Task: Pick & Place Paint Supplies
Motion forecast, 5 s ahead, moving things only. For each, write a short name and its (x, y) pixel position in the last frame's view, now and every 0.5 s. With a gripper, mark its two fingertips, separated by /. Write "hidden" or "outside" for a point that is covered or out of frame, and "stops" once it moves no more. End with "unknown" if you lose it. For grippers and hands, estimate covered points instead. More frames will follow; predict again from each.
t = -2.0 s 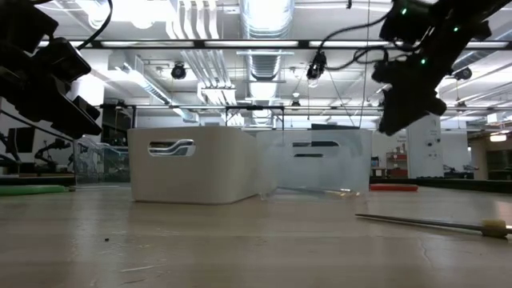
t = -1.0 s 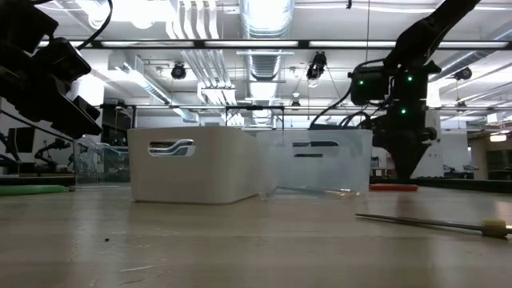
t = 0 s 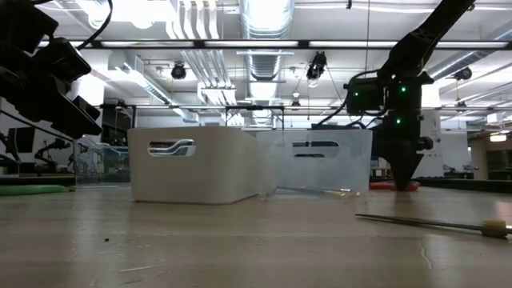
red-handled paintbrush: (384, 186) (367, 159) (351, 131) (324, 105) (255, 88) (205, 96) (176, 103) (163, 109) (162, 113) hidden hidden
robot's right gripper: (402, 189)/(402, 189) (400, 184)/(401, 183) (383, 148)/(384, 148) (345, 109)/(346, 109) (269, 98)/(270, 98) (219, 106)/(219, 107) (185, 114)/(186, 114) (182, 128)/(182, 128) (184, 131)/(185, 131) (184, 131)/(188, 134) (183, 106)/(186, 110)

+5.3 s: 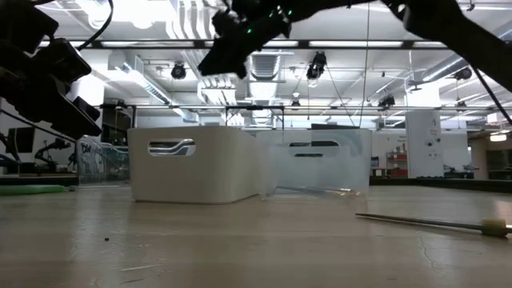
robot's left gripper: (100, 133)/(92, 129) (100, 133)/(92, 129) (100, 133)/(92, 129) (100, 133)/(92, 129) (100, 133)/(92, 129) (100, 133)/(92, 129) (100, 134)/(92, 129) (100, 134)/(92, 129) (101, 132)/(92, 129) (110, 112)/(110, 100) (59, 141)/(64, 136)
robot's right gripper: (199, 70)/(201, 74) (220, 54)/(222, 58) (292, 50)/(295, 54) (343, 80)/(346, 85) (372, 65)/(373, 71) (381, 57)/(382, 63) stops

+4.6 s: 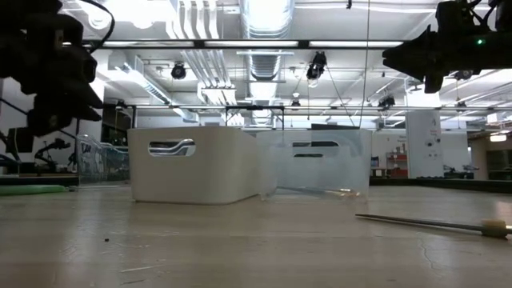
green-handled scissors: (35, 190) (35, 190) (35, 190) (35, 190) (35, 190) (35, 190) (35, 190) (36, 191) (42, 191) (49, 192) (50, 192)
robot's left gripper: (101, 119)/(103, 108) (47, 148)/(54, 145) (29, 168)/(26, 167) (26, 168)/(22, 168) outside/(16, 174) (28, 175)/(62, 179) (26, 191)/(59, 197) (47, 176)/(80, 176) (34, 195)/(66, 196) (79, 190)/(110, 183) (74, 196)/(107, 190)

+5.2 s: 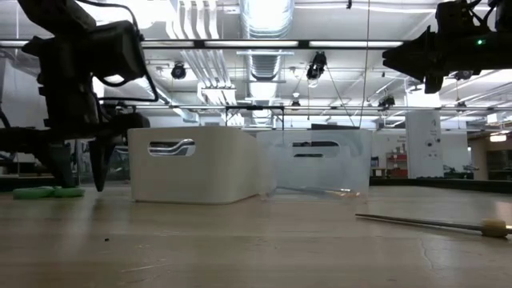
green-handled scissors: (50, 192) (51, 191) (56, 180) (82, 118) (122, 96) (124, 120) (131, 132) (132, 143) (134, 153) (134, 145) (131, 171)
robot's left gripper: (71, 197)/(98, 192) (81, 195)/(83, 195) (89, 181)/(93, 181) (111, 119)/(115, 118) (142, 97)/(144, 96) (136, 123)/(138, 123) (142, 132)/(143, 132) (134, 150)/(135, 150) (132, 153)/(133, 153) (131, 146)/(131, 146) (126, 154)/(125, 155)

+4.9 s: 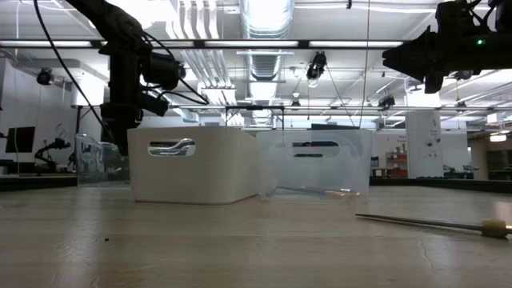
robot's left gripper: (125, 154)/(124, 154) (129, 152)/(128, 153) (154, 116)/(157, 114) (191, 84)/(193, 81) (195, 81)/(197, 78) (206, 71)/(208, 70) (212, 65)/(214, 63) (206, 97)/(208, 97) (198, 129)/(199, 129) (190, 114)/(192, 111) (162, 42)/(159, 34)

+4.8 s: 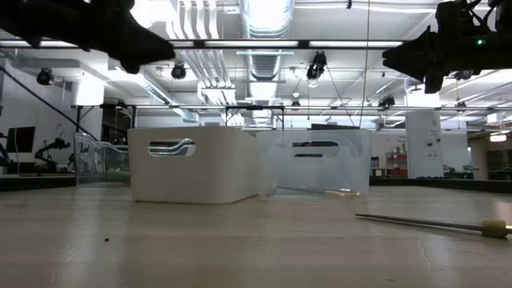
robot's left gripper: (176, 55)/(174, 48) (154, 55)/(151, 46) (153, 74)/(150, 64) (152, 76)/(149, 65) (146, 102)/(143, 93) (144, 107)/(141, 99) (140, 116)/(137, 109) stops
robot's right gripper: (380, 58)/(381, 64) (380, 58)/(381, 64) (380, 58)/(381, 64) (380, 58)/(381, 64) (380, 58)/(381, 64) (380, 58)/(381, 64) (380, 57)/(381, 65) (375, 38)/(373, 46) (376, 39)/(375, 46) (472, 14)/(464, 21) outside

